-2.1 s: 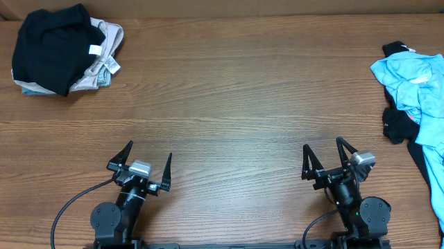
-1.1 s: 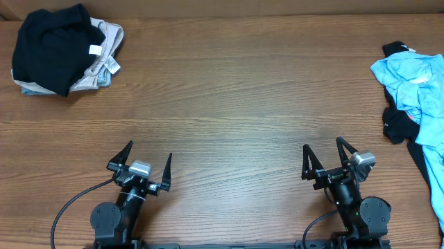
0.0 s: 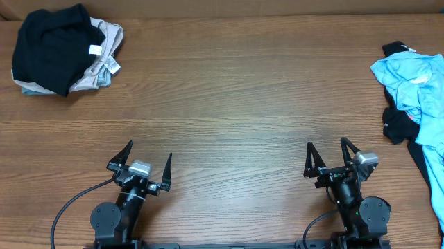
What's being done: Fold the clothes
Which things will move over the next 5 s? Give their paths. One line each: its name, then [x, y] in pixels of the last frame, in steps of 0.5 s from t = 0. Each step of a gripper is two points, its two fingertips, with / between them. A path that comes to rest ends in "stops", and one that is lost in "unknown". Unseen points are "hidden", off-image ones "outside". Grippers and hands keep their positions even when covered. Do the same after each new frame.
light blue t-shirt: [425, 111] [425, 111] [425, 111] [425, 111] [425, 111] [425, 111] [425, 111] [426, 109] [375, 131] [285, 145] [268, 148]
robot's left gripper: [134, 142]/[170, 153] [125, 134]/[166, 149] [106, 96]/[152, 109] [123, 81]/[160, 89] [128, 82]/[163, 88] [130, 83]/[164, 89] [129, 79]/[164, 85] [118, 58]/[156, 66] [86, 47]/[128, 51] [68, 55]/[111, 56] [181, 59]/[211, 80]
robot's right gripper: [310, 143]/[342, 139] [321, 136]/[357, 131] [356, 82]/[403, 89] [361, 54]/[402, 66] [426, 82]/outside [420, 95]/[438, 109] [425, 105]/[425, 105] [438, 71]/[438, 71] [282, 75]/[282, 75] [222, 112]/[236, 107] [317, 83]/[342, 92]

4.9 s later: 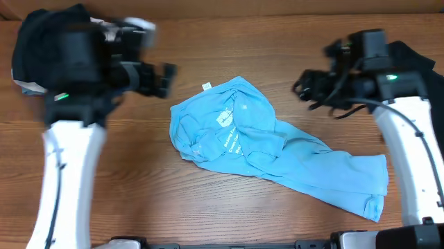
light blue t-shirt: [268, 148] [268, 148] [268, 148] [268, 148] [269, 147] [270, 146] [277, 138] [254, 127] [252, 128] stops
robot's left gripper: [146, 54]/[181, 70] [260, 99]/[276, 127] [268, 113]/[281, 138] [274, 122]/[284, 144] [282, 133]/[289, 151] [281, 132]/[281, 132] [256, 41]/[256, 41] [194, 15]/[194, 15] [191, 28]/[191, 29] [192, 36]/[192, 36] [186, 42]/[187, 42]
robot's right gripper: [297, 89]/[321, 95] [367, 82]/[391, 99] [373, 84]/[398, 101] [376, 85]/[401, 103] [377, 86]/[403, 104] [378, 87]/[404, 105] [372, 90]/[395, 105] [328, 91]/[352, 97] [310, 68]/[330, 71] [288, 77]/[302, 75] [294, 83]/[298, 82]

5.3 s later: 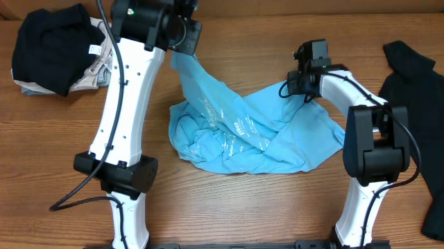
light blue t-shirt: [249, 128] [241, 142] [232, 157] [227, 162] [234, 130] [239, 107] [238, 121] [235, 125] stops
robot's left gripper: [180, 36]/[180, 36] outside [17, 13]/[17, 13] outside outside outside [157, 40]/[157, 40] [156, 69]/[159, 69] [136, 59]/[171, 60] [108, 79]/[157, 75] [148, 172]/[182, 164]
robot's right gripper: [298, 85]/[298, 85] [380, 17]/[380, 17] outside outside [409, 52]/[409, 52] [364, 41]/[365, 41] [353, 68]/[353, 68] [342, 96]/[344, 97] [346, 77]/[365, 86] [368, 99]/[402, 113] [344, 130]/[369, 143]

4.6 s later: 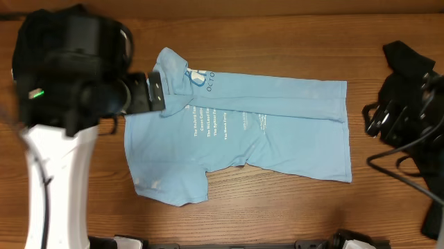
light blue t-shirt: [232, 126] [232, 126] [232, 126] [232, 126] [233, 125] [236, 121] [238, 118] [237, 117] [237, 115] [232, 108] [229, 105]
robot's left gripper: [113, 102]/[159, 96] [155, 184]/[185, 176] [166, 210]/[190, 201] [167, 207]/[183, 201] [183, 206]/[183, 206] [173, 152]/[174, 152] [171, 145]/[171, 145] [160, 143]/[160, 143] [150, 134]/[150, 134] [154, 94]/[154, 94] [141, 93]/[173, 86]
robot's right gripper: [363, 111]/[397, 125] [343, 130]/[366, 143] [340, 128]/[362, 142] [336, 137]/[357, 149] [337, 137]/[356, 149] [330, 152]/[347, 164] [320, 173]/[336, 184] [336, 178]/[337, 178] [341, 175]/[342, 175] [347, 123]/[347, 123] [334, 112]/[357, 124]

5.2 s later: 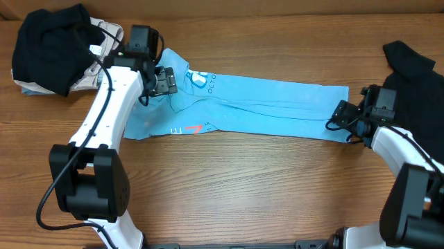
light blue t-shirt: [228, 104] [228, 104] [229, 107] [223, 108] [218, 109] [218, 109] [218, 109] [221, 111] [232, 111] [254, 115] [258, 116]
robot's left gripper: [134, 93]/[167, 87] [111, 84]/[147, 77] [105, 94]/[141, 86] [107, 89]/[143, 82] [110, 87]/[146, 80] [144, 93]/[173, 93] [168, 94]/[185, 98] [175, 101]/[175, 101] [214, 90]/[214, 90] [269, 107]/[270, 107] [286, 98]/[305, 110]
robot's right gripper: [335, 112]/[358, 123] [339, 117]/[339, 117] [365, 113]/[365, 113] [304, 94]/[305, 94] [244, 102]/[254, 102] [258, 85]/[288, 91] [278, 84]/[305, 92] [289, 110]/[293, 111] [300, 109]/[303, 110] [339, 105]/[343, 107] [335, 98]/[345, 104]

